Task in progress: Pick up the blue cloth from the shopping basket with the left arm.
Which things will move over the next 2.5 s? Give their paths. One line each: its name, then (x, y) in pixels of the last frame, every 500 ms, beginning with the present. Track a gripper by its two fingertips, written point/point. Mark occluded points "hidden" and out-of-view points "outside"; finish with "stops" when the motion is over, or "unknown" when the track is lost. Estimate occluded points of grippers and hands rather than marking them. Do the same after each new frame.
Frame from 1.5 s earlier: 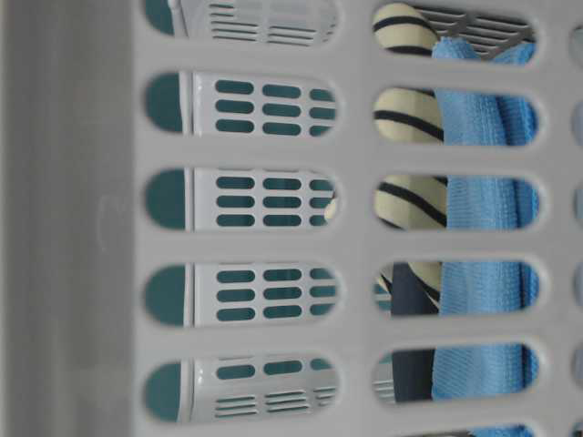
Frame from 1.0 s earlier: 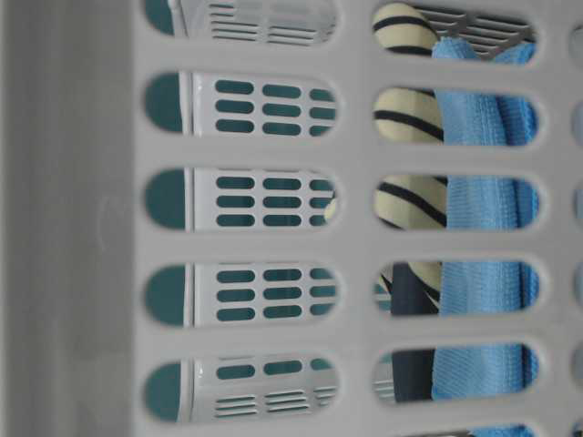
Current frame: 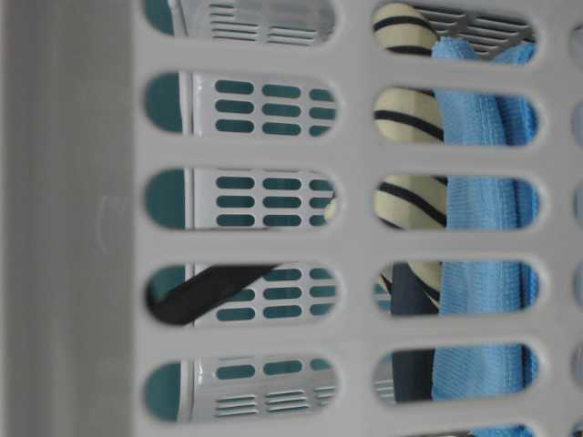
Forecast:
blue cloth: (488, 242) (491, 243) (494, 247) (463, 244) hidden hidden
gripper: (308, 240)/(296, 335) (448, 217)/(445, 244) (539, 224)/(536, 242) (474, 222)/(470, 240) outside outside

